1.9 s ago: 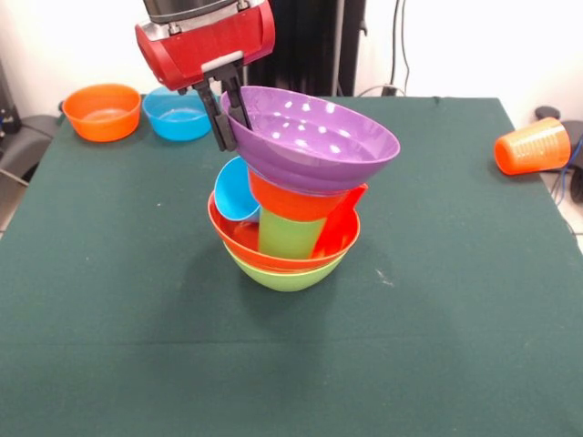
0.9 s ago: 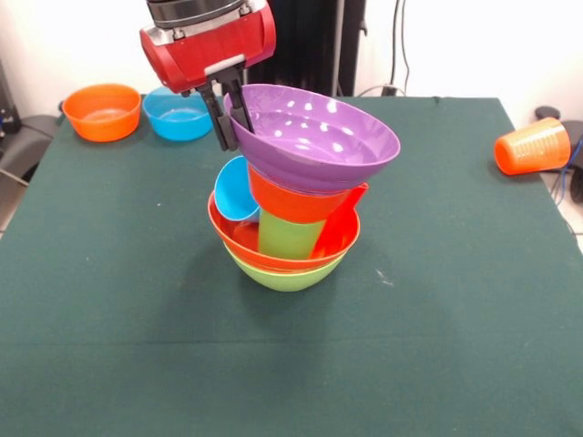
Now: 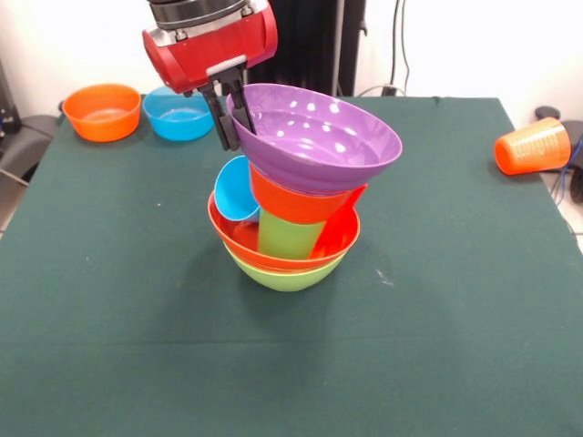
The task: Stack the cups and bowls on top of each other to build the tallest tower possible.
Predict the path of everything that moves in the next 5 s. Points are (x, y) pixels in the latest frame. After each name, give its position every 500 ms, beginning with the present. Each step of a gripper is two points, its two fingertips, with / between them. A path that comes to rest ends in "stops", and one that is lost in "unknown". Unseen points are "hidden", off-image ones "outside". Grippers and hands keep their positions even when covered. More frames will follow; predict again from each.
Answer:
gripper: (245, 142)/(245, 142) (245, 142)/(245, 142) (244, 142)/(244, 142) (244, 142)/(244, 142) (245, 142)/(245, 142) (245, 142)/(245, 142) (246, 143)/(246, 143) (261, 136)/(226, 151) stops

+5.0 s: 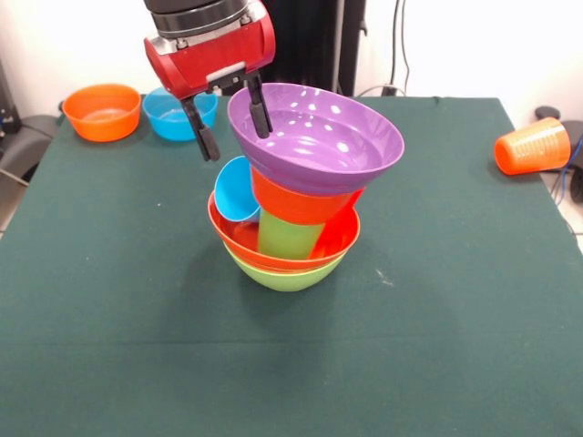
gripper: (263, 136)/(224, 153) (265, 135)/(226, 152) (263, 130)/(224, 147) (261, 111)/(222, 128) (254, 86)/(213, 102) (223, 49)/(179, 64) (178, 36)/(136, 49) (174, 58)/(135, 71) (178, 88)/(141, 102) (181, 99)/(144, 115) (172, 106)/(136, 122)

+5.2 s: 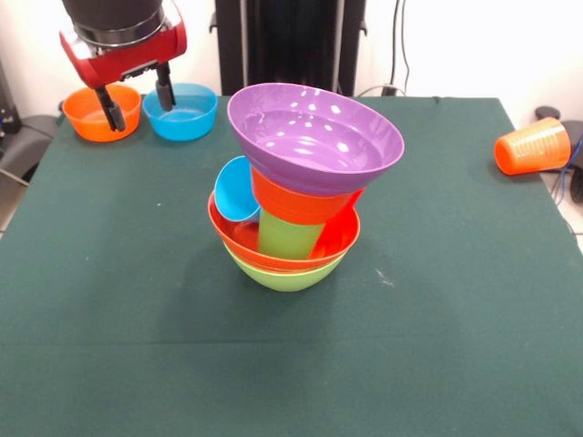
gripper: (167, 110)/(131, 126) (158, 112)/(123, 127) (155, 98)/(120, 113) (160, 90)/(127, 105) (158, 83)/(126, 98) (152, 79)/(121, 94) (152, 79)/(121, 94) (153, 76)/(122, 91) (153, 83)/(123, 98) (159, 103)/(129, 117) (160, 109)/(129, 124)

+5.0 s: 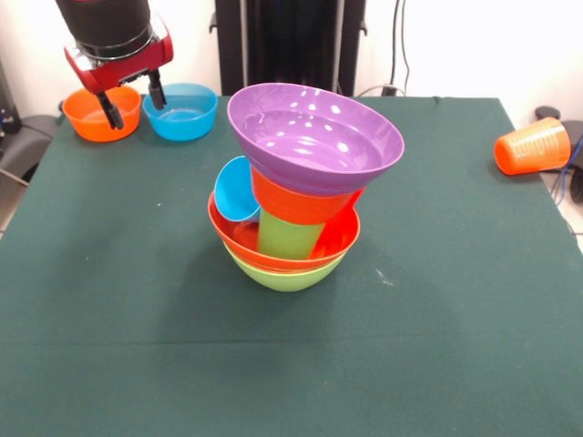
gripper: (160, 109)/(129, 124) (159, 105)/(128, 120) (157, 108)/(127, 121) (146, 108)/(115, 120) (129, 95)/(98, 104) (142, 96)/(111, 103) (169, 103)/(140, 108) (187, 104)/(158, 107) (185, 103)/(156, 105) (182, 103)/(154, 104) (181, 106)/(154, 106)

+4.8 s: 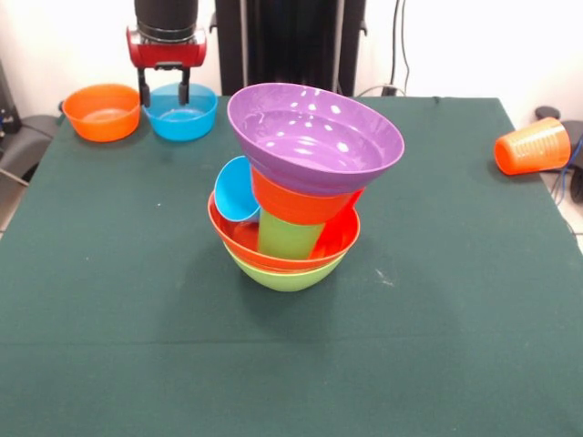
gripper: (183, 105)/(155, 106) (179, 107)/(151, 106) (172, 107)/(145, 105) (166, 105)/(140, 102) (162, 108)/(136, 106) (164, 113)/(138, 111) (166, 116)/(141, 114) (164, 119)/(138, 117) (161, 123)/(138, 121) (145, 119)/(141, 119) (148, 122)/(143, 121)

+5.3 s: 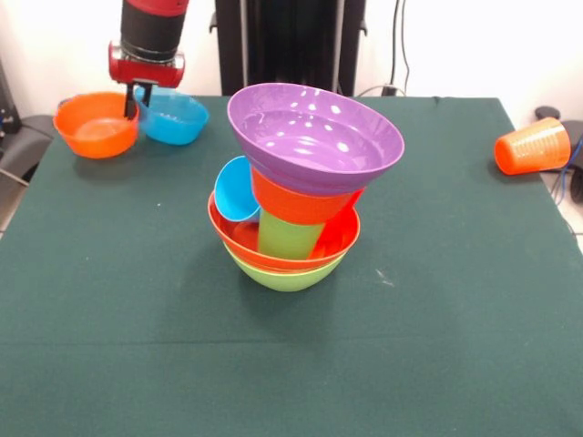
small orange bowl: (97, 125) (70, 98) (49, 82) (38, 72) (46, 72) (68, 73) (88, 68) (97, 70) (103, 76) (125, 111) (155, 134)
small blue bowl: (171, 117) (153, 110) (136, 95) (129, 84) (141, 81) (164, 77) (186, 68) (194, 69) (198, 74) (210, 101) (228, 119)
gripper: (143, 120)/(140, 120) (118, 105)/(118, 105) (98, 88)/(98, 88) (88, 78)/(88, 78) (100, 77)/(100, 77) (123, 76)/(123, 76) (144, 64)/(144, 64) (152, 63)/(152, 63) (156, 69)/(156, 69) (171, 104)/(171, 104) (201, 127)/(201, 127)

